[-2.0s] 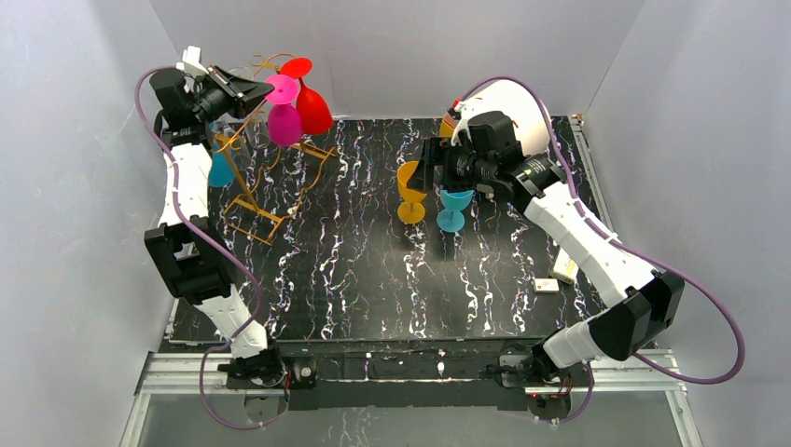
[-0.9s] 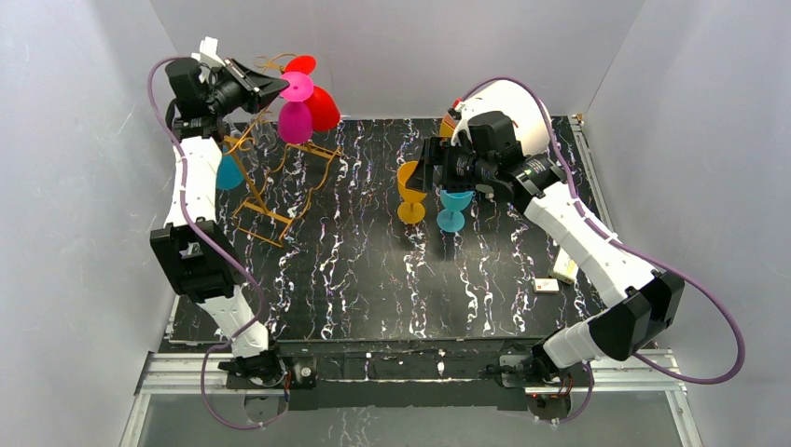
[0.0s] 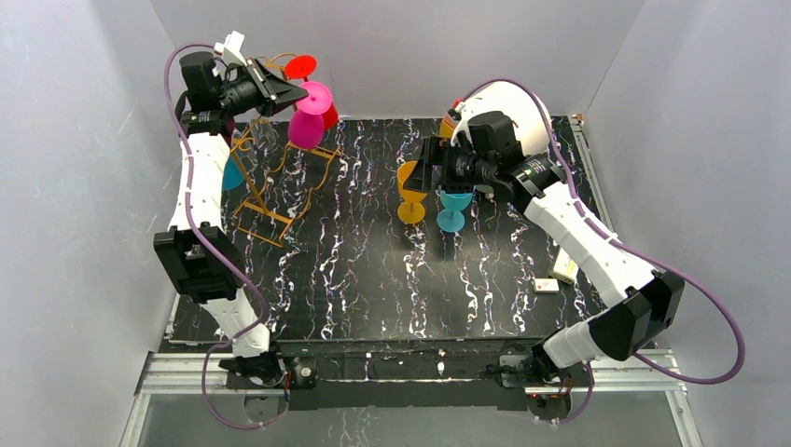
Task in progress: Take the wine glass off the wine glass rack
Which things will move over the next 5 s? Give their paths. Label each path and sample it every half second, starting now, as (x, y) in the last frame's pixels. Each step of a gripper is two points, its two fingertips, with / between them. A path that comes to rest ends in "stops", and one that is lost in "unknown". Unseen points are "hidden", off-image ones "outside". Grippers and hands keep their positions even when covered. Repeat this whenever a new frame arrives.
pink wine glass: (309, 119) (303, 114) (346, 152) (365, 187) (375, 206) (379, 209) (382, 210) (380, 207) stops
robot's left gripper: (306, 92)/(306, 91) (301, 89)/(302, 88) (347, 129)/(347, 129) (357, 170)/(358, 170) (371, 185)/(371, 185) (373, 188)/(373, 188) (367, 205)/(374, 203) (377, 217)/(382, 215) stops
robot's right gripper: (405, 184)/(433, 185) (404, 189)/(430, 191) (401, 186)/(424, 189) (395, 185)/(404, 188) (385, 194)/(388, 197) stops

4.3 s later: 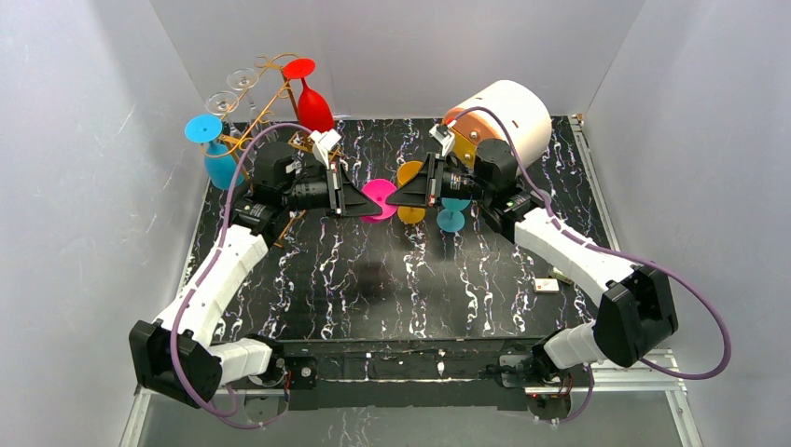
pink wine glass: (379, 201) (379, 203) (379, 204) (378, 205) (372, 205) (365, 210) (380, 224) (384, 227) (388, 224) (390, 221) (392, 218)
robot's left gripper: (382, 210)/(382, 210) (380, 215)/(381, 215) (382, 217)/(382, 217) (383, 216)/(383, 216) (378, 223)/(378, 224) (370, 249)/(371, 250) (368, 273)/(368, 275) (369, 276)/(368, 277) (369, 273)/(369, 274) stops
robot's right gripper: (387, 199)/(387, 199) (386, 198)/(387, 198) (386, 199)/(386, 199) (386, 197)/(386, 197) (385, 193)/(388, 192) (402, 165)/(420, 169) (408, 171)/(415, 184) (398, 181)/(400, 193) (393, 186)/(392, 193) (398, 186)/(397, 189) (399, 183)/(398, 185)

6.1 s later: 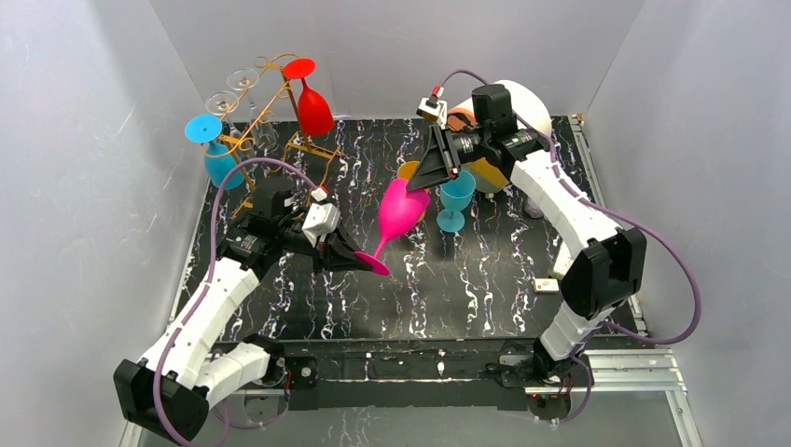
pink wine glass: (398, 219) (400, 220) (401, 220) (403, 221) (403, 224) (404, 225) (417, 234) (451, 234) (495, 227) (494, 216) (491, 209)
robot's left gripper: (374, 264)/(373, 265) (373, 265)/(373, 266) (373, 265)/(373, 267) (372, 261)/(371, 269) (369, 243)/(368, 268) (353, 197)/(370, 231) (315, 178)/(351, 193) (311, 179)/(347, 191) (306, 182)/(344, 191) stops
robot's right gripper: (405, 188)/(404, 190) (406, 191)/(406, 193) (409, 197)/(409, 197) (410, 199)/(410, 199) (408, 201)/(408, 201) (396, 215)/(396, 215) (398, 231)/(398, 231) (459, 224)/(459, 224) (488, 212)/(488, 212) (483, 199)/(483, 199) (479, 197)/(481, 197)

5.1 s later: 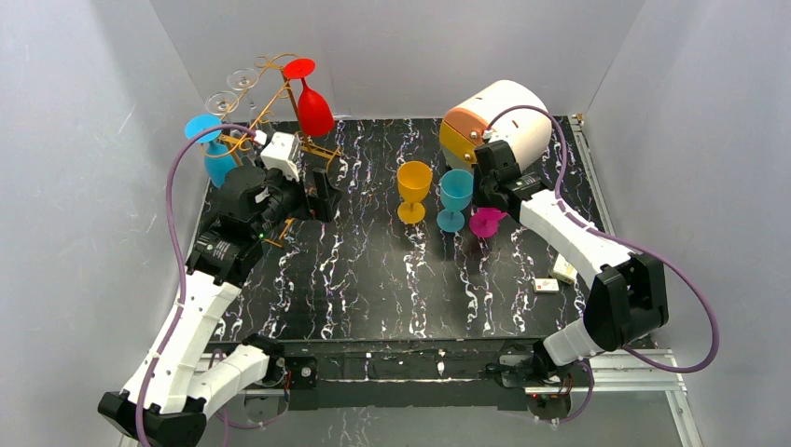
robot's left gripper: (305, 182)/(342, 191) (306, 184)/(343, 193) (315, 185)/(351, 193) (324, 159)/(360, 166) (298, 106)/(334, 98) (277, 73)/(304, 59) (282, 82)/(301, 71) (289, 81)/(301, 72) (283, 77)/(288, 71) (287, 72)/(293, 64) (289, 73)/(292, 68)
robot's right gripper: (479, 197)/(481, 197) (477, 194)/(479, 194) (473, 192)/(477, 192) (469, 181)/(479, 181) (452, 175)/(469, 176) (443, 180)/(459, 183) stops

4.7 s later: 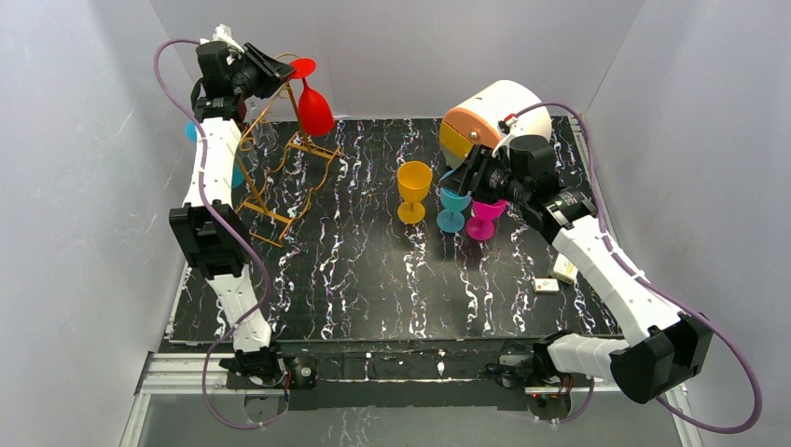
red wine glass: (311, 101) (311, 101) (309, 99) (310, 82) (315, 78) (325, 81) (382, 108) (392, 152) (391, 168) (391, 177) (384, 180)
robot's left gripper: (289, 73)/(292, 68) (292, 72)/(294, 69) (296, 66)/(296, 65) (304, 55)/(304, 55) (307, 54)/(307, 53) (318, 60)/(319, 60) (387, 99)/(387, 99) (390, 148)/(390, 148) (390, 161)/(391, 161) (389, 167)/(389, 167) (386, 171)/(386, 171)
robot's right gripper: (442, 182)/(458, 187) (442, 184)/(457, 189) (442, 186)/(458, 191) (442, 186)/(458, 191) (442, 185)/(458, 191) (438, 182)/(454, 187) (437, 177)/(453, 178) (435, 168)/(449, 164) (415, 176)/(420, 175) (411, 175)/(413, 175) (406, 179)/(408, 180)

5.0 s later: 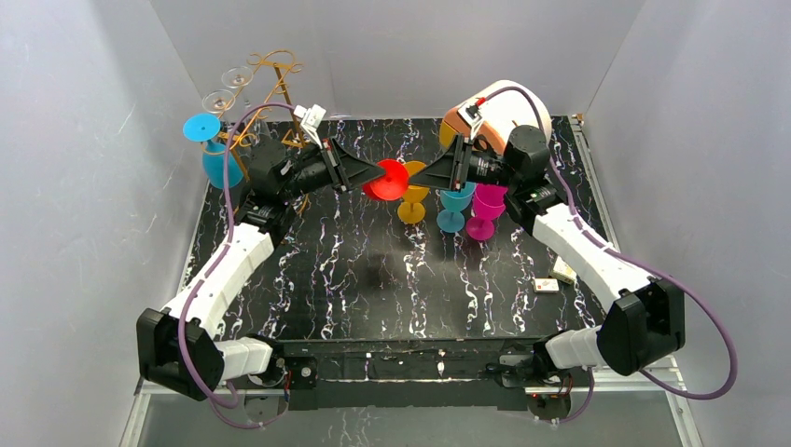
red wine glass: (384, 180) (381, 195) (380, 195) (383, 195) (387, 195) (387, 196) (386, 192) (381, 185) (370, 182) (377, 192) (393, 214)
robot's left gripper: (386, 171)/(386, 171) (385, 183)/(386, 183) (386, 182)/(386, 182) (386, 179)/(387, 179) (388, 177)/(389, 177) (388, 176)/(389, 177) (384, 197)/(387, 197) (388, 202)/(389, 202) (386, 203)/(387, 203) (373, 221)/(374, 222) (368, 250)/(368, 252)
robot's right gripper: (407, 179)/(408, 180) (417, 171)/(426, 173) (405, 179)/(411, 183) (400, 184)/(401, 185) (399, 183)/(400, 183) (399, 182)/(399, 182) (398, 185)/(398, 185) (396, 186)/(396, 186) (394, 188)/(399, 188) (408, 174)/(422, 175) (409, 170)/(421, 171)

